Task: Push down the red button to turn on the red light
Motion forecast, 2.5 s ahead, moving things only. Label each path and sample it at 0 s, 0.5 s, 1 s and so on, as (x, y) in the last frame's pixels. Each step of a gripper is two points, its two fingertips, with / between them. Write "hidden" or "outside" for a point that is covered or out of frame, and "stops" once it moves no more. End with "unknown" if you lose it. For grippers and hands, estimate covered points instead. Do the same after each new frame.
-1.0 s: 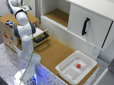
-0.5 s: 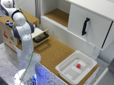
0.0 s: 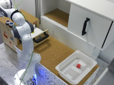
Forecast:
gripper: (10, 16)/(4, 17) (7, 17)/(5, 18) (7, 19)/(7, 19) (7, 17)/(7, 17) (10, 15)/(7, 16) (16, 15)/(9, 17)

